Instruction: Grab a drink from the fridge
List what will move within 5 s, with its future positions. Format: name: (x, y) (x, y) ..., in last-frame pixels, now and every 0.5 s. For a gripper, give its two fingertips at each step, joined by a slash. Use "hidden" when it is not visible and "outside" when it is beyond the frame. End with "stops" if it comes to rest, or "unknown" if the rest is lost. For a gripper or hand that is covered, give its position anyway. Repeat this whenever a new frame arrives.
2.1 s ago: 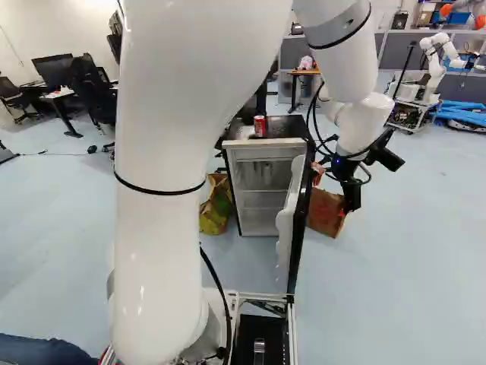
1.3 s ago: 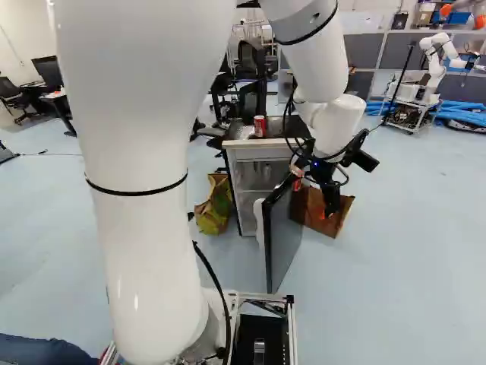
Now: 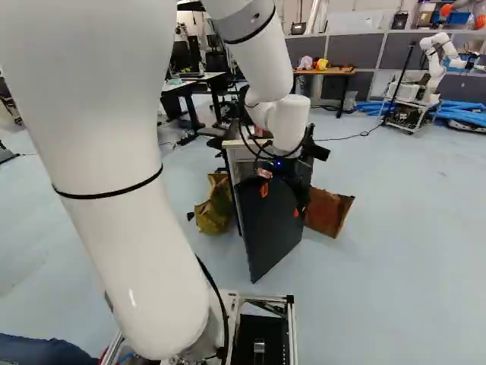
black mini fridge door: (272, 213) (271, 209) (270, 206) (269, 203) (268, 200) (267, 197) (267, 196) stops
black gripper with orange fingertips: (264, 195)/(296, 215) (257, 192)/(292, 208) (254, 189)/(289, 200) (251, 185)/(286, 192) (247, 180)/(281, 185) (245, 175)/(276, 178) (243, 172)/(275, 174) (241, 169)/(273, 170) (241, 168)/(272, 169) stops

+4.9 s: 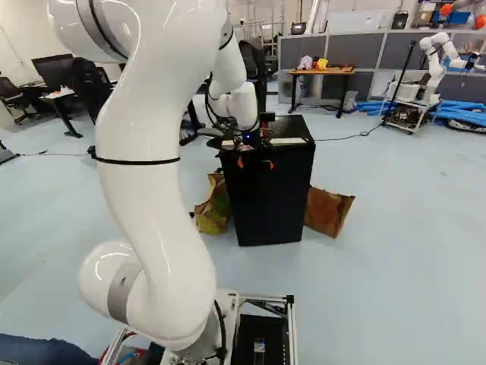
black gripper with orange fingertips: (241, 166)/(272, 167) (241, 163)/(273, 165) (242, 162)/(273, 163) (243, 160)/(273, 161) (243, 159)/(273, 160) (243, 160)/(273, 161) (241, 161)/(272, 163) (240, 157)/(272, 160) (241, 147)/(273, 149) (245, 132)/(276, 134) (247, 124)/(277, 125)

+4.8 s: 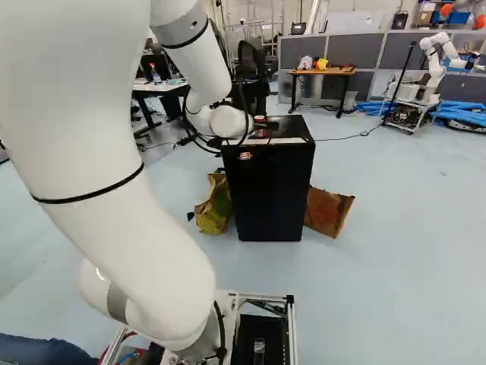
black gripper with orange fingertips: (247, 124)/(277, 125) (248, 123)/(277, 125) (249, 123)/(277, 124) (250, 123)/(278, 124) (251, 126)/(278, 127) (253, 126)/(279, 127) (255, 126)/(274, 126) (256, 124)/(270, 124) (256, 120)/(270, 120) (255, 118)/(268, 118) (249, 120)/(264, 120)

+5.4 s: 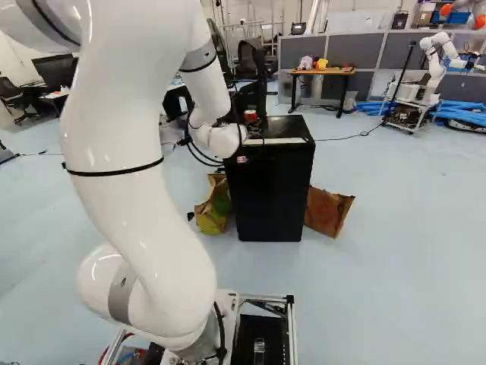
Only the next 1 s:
red soda can: (251, 122) (240, 130) (230, 143)
black gripper with orange fingertips: (244, 122)/(259, 122) (233, 131)/(249, 131) (222, 143)/(240, 143)

